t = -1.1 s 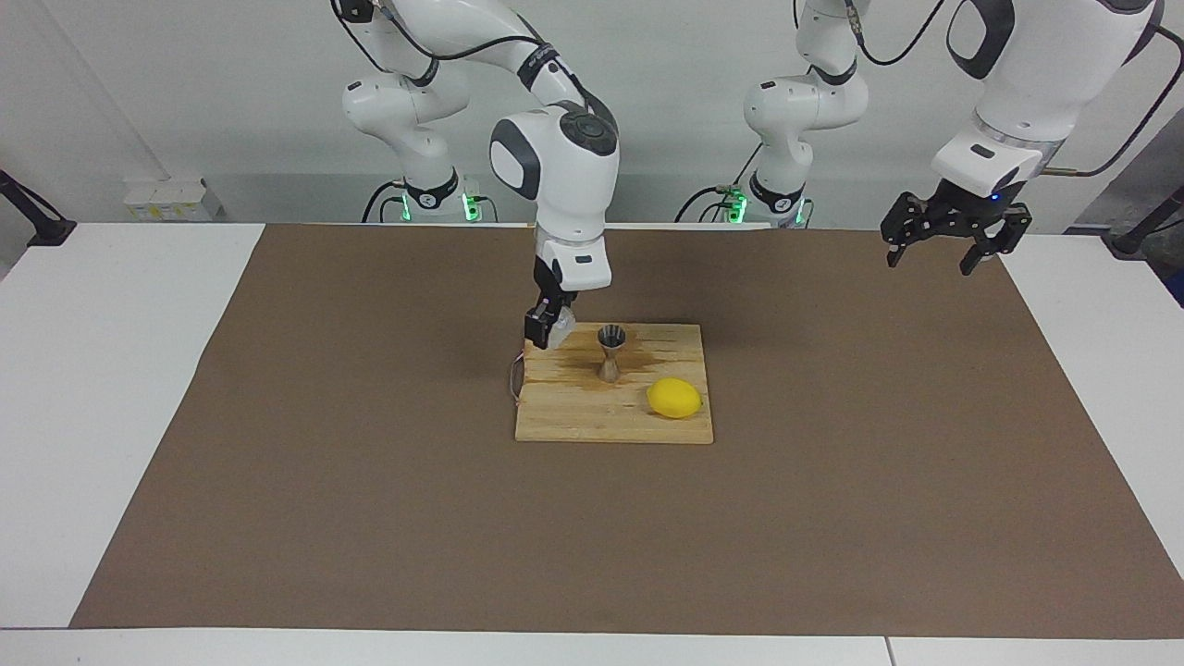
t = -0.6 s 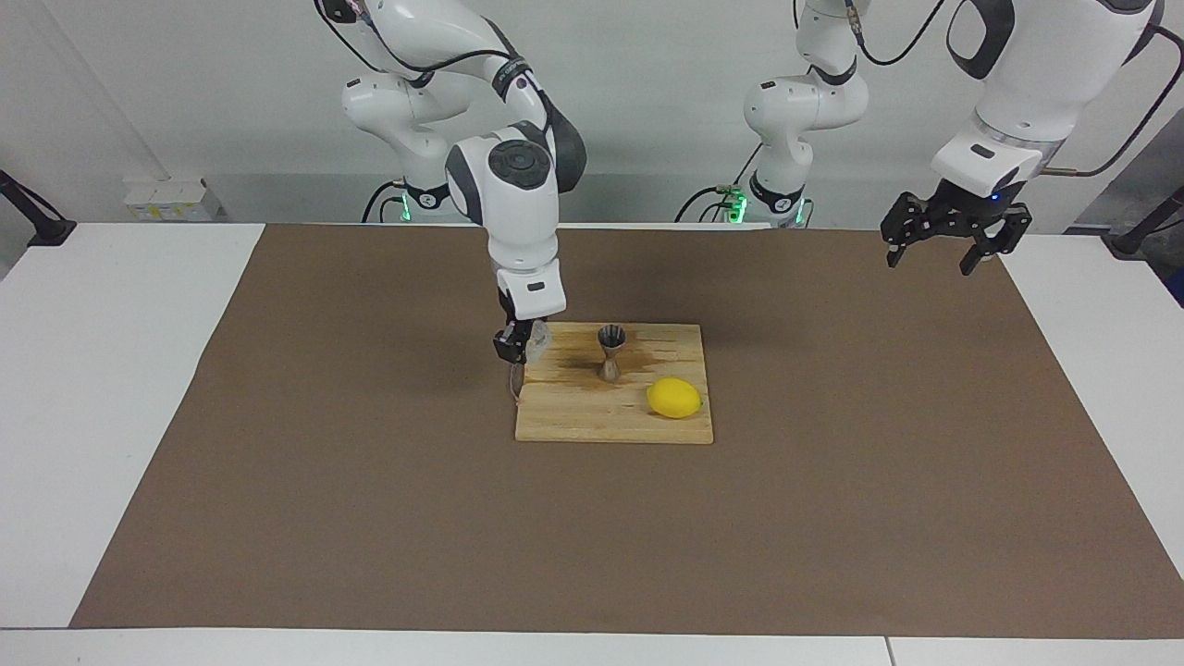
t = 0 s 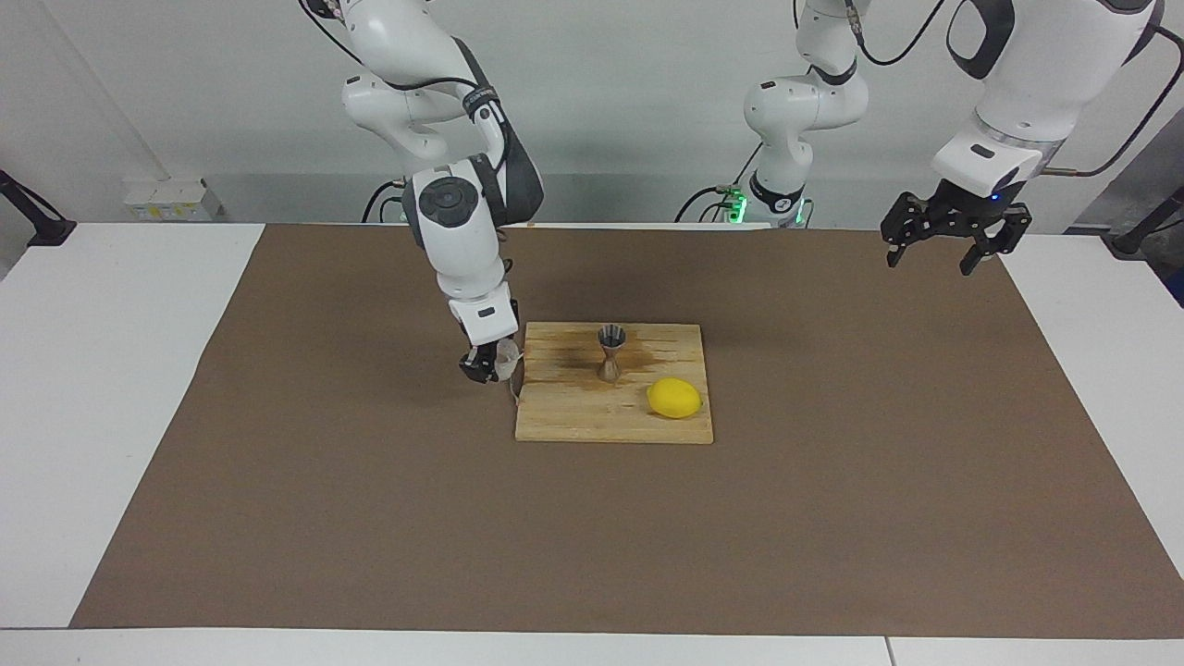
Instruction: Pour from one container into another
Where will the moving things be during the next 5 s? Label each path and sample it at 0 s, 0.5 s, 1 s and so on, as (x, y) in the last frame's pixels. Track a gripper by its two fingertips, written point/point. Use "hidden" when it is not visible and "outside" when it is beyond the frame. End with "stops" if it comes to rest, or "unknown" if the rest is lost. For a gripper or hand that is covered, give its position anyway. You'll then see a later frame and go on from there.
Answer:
small clear plastic cup: (503, 361) (450, 366) (439, 369) (428, 373) stops
robot's right gripper: (484, 379)/(497, 355) (447, 386)/(457, 362) (427, 392)/(435, 368) (428, 393)/(435, 370) (424, 399)/(437, 359) (419, 393)/(434, 350) (395, 370)/(421, 327) (336, 349)/(383, 310) (321, 319)/(386, 297) (333, 275)/(398, 277) (319, 252)/(383, 260)

